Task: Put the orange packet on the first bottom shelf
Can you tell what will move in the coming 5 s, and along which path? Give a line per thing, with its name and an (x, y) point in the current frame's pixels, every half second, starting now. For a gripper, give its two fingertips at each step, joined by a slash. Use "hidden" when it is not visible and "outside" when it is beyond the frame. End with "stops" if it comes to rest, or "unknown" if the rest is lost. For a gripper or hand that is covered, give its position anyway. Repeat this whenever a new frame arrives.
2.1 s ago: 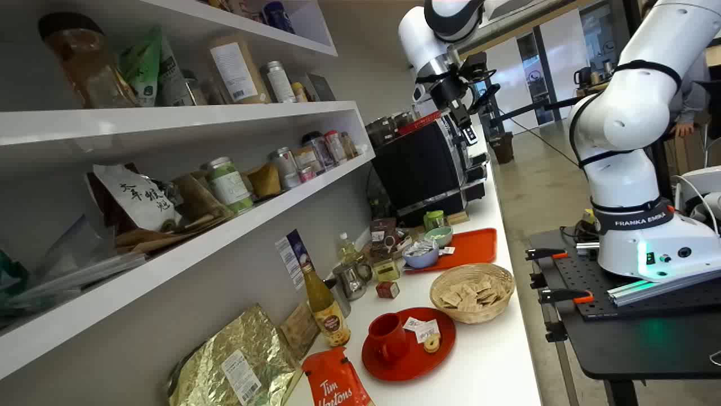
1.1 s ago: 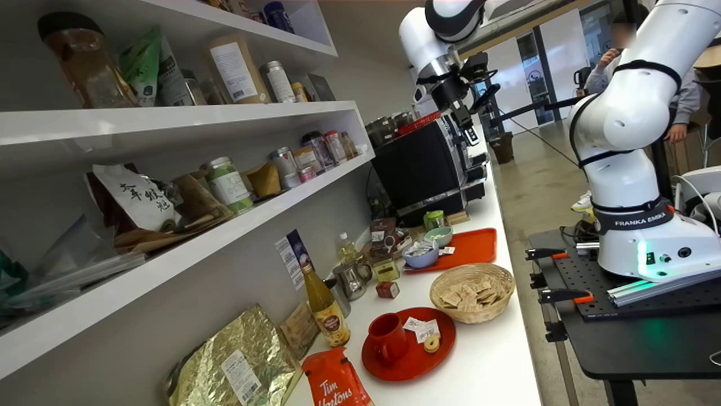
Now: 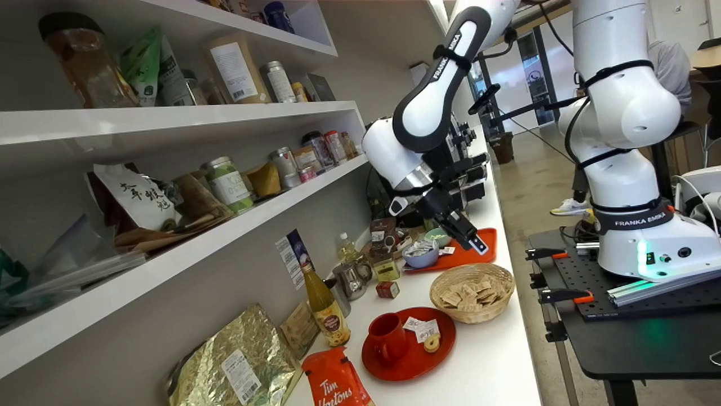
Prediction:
gripper: (469, 249)/(483, 253) (439, 307)/(452, 319) (399, 342)/(408, 367) (385, 362)/(395, 397) (379, 354)/(389, 390) (393, 367)/(406, 405) (412, 376)/outside (409, 368)/outside (409, 369)/(421, 405) (403, 376)/outside (387, 385)/outside

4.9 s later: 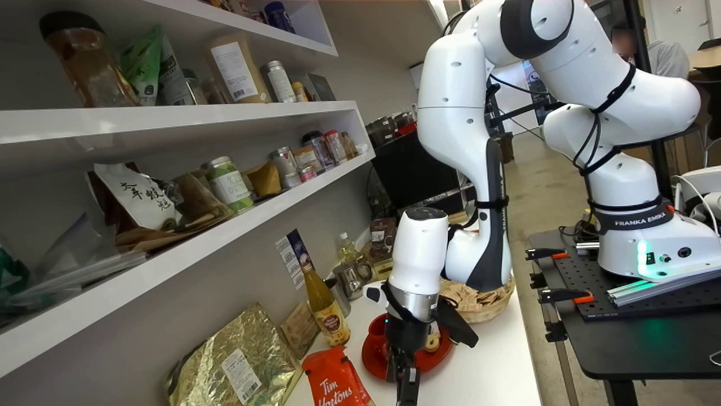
orange Tim Hortons packet: (344, 397) (344, 397) (337, 395) (332, 391) (333, 389) (346, 370) (356, 324) (363, 247) (384, 194) (400, 166) (399, 148)
gripper: (391, 385)/outside (371, 389)/outside (360, 400)/outside (353, 402)/(353, 403) (354, 400)/(354, 400) (368, 378)/(368, 378) (378, 323)/(378, 324) (378, 250)/(378, 251) (393, 197)/(393, 197) (410, 162)/(410, 162) (410, 147)/(409, 147)

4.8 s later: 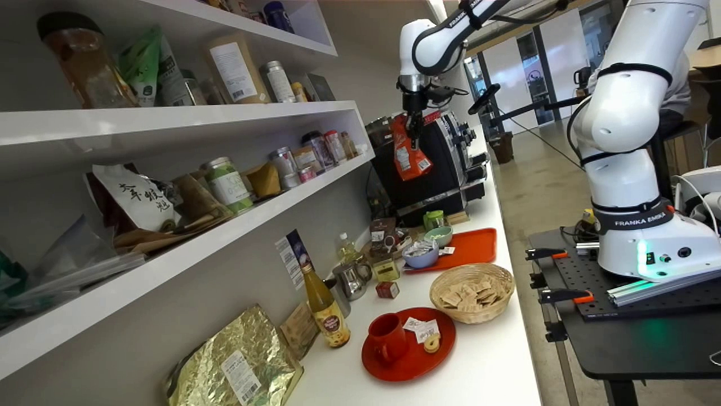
orange Tim Hortons packet: (410, 150) (383, 146) (359, 141) (348, 134) (345, 140) stops
gripper: (415, 149)/(415, 150) (394, 146)/(394, 147) (365, 138)/(365, 138) (351, 129)/(350, 129) (349, 136)/(349, 136) (341, 140)/(341, 140) (344, 143)/(342, 146) (335, 128)/(329, 134) (330, 113)/(323, 120) (331, 115)/(324, 123) (353, 133)/(345, 146)

